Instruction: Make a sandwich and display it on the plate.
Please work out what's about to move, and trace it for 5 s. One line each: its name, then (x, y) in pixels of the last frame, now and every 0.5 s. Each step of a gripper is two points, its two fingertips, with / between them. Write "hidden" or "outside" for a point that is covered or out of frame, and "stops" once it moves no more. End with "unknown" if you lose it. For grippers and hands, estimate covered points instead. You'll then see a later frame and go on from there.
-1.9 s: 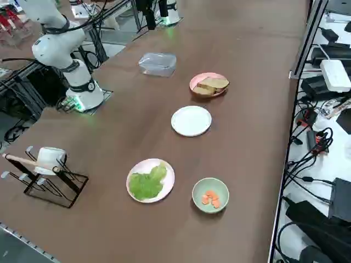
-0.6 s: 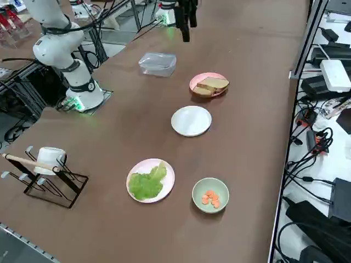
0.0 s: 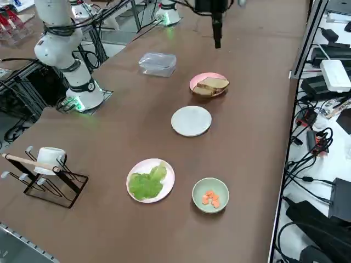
gripper: (218, 48)/(217, 33) (231, 69)/(225, 53) (230, 82)/(222, 67) (229, 80)/(221, 65) (229, 89)/(222, 74) (227, 94)/(221, 81) (225, 94)/(221, 83) (224, 95)/(220, 85) (225, 93)/(221, 84) (223, 92)/(221, 86) (221, 89)/(221, 88)

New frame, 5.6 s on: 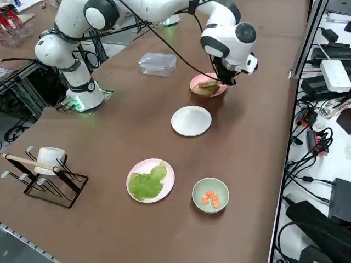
slice of bread: (214, 81) (211, 85) (209, 90) (206, 97) (202, 106) (199, 113) (197, 113) (195, 113) stops
gripper: (224, 81)/(223, 80) (223, 71)/(223, 70) (222, 84)/(221, 82) (218, 96)/(219, 94) (211, 107)/(212, 105) (194, 116)/(195, 115) (190, 119)/(191, 117) (187, 115)/(188, 114) (188, 115)/(189, 114) (189, 117)/(190, 116) (188, 118)/(189, 117)

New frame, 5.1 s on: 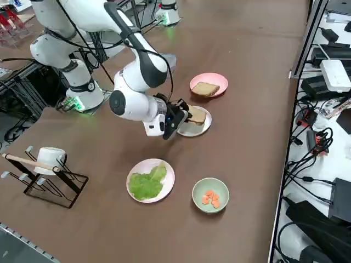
gripper: (188, 119)/(189, 117) (184, 125)/(190, 115) (181, 130)/(191, 112) (178, 129)/(186, 108) (187, 105)/(198, 85) (180, 115)/(192, 99) (190, 137)/(196, 119) (207, 171)/(204, 151) (209, 186)/(203, 166) (208, 190)/(203, 172) (208, 187)/(206, 181)

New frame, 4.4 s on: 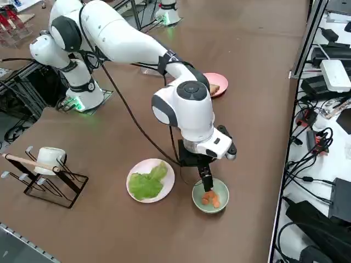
green bowl: (211, 196) (212, 193) (213, 190) (214, 180) (211, 146) (207, 127) (203, 112) (199, 98) (196, 100) (193, 102) (195, 105)
orange sausage slices: (211, 199) (212, 196) (214, 193) (214, 183) (212, 151) (208, 132) (203, 117) (198, 102) hidden hidden hidden
gripper: (207, 190)/(202, 171) (209, 188)/(205, 179) (209, 183)/(208, 183) (210, 170)/(210, 169) (210, 134)/(210, 134) (214, 105)/(214, 105) (210, 88)/(210, 88) (204, 85)/(204, 84) (199, 85)/(199, 84) (197, 90)/(197, 89) (197, 91)/(197, 90)

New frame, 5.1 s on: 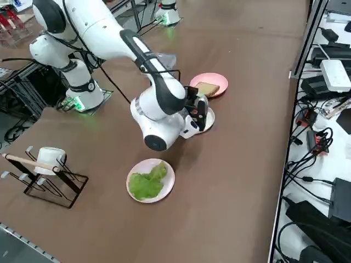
green bowl: (196, 106) (197, 108) (197, 107) (196, 105) (195, 102) (194, 99) (193, 101) (192, 105) (191, 109) (199, 148) (203, 176)
gripper: (196, 92)/(196, 92) (195, 94)/(195, 94) (194, 94)/(194, 93) (192, 93)/(192, 92) (190, 91)/(190, 90) (189, 88)/(189, 88) (190, 88)/(190, 87) (193, 89)/(193, 88) (196, 103)/(196, 102) (200, 136)/(200, 135) (197, 166)/(197, 165)

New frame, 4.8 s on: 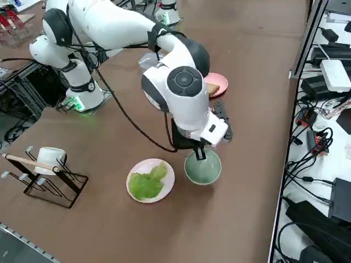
green bowl: (203, 167) (203, 184) (204, 197) (205, 199) stops
gripper: (199, 153)/(199, 152) (197, 176)/(196, 175) (200, 186)/(200, 185) (203, 191)/(202, 188) (206, 197)/(202, 178) (191, 175)/(187, 152) (154, 177)/(155, 155) (139, 180)/(144, 160) (139, 186)/(145, 168) (141, 187)/(147, 172) (141, 187)/(145, 178)

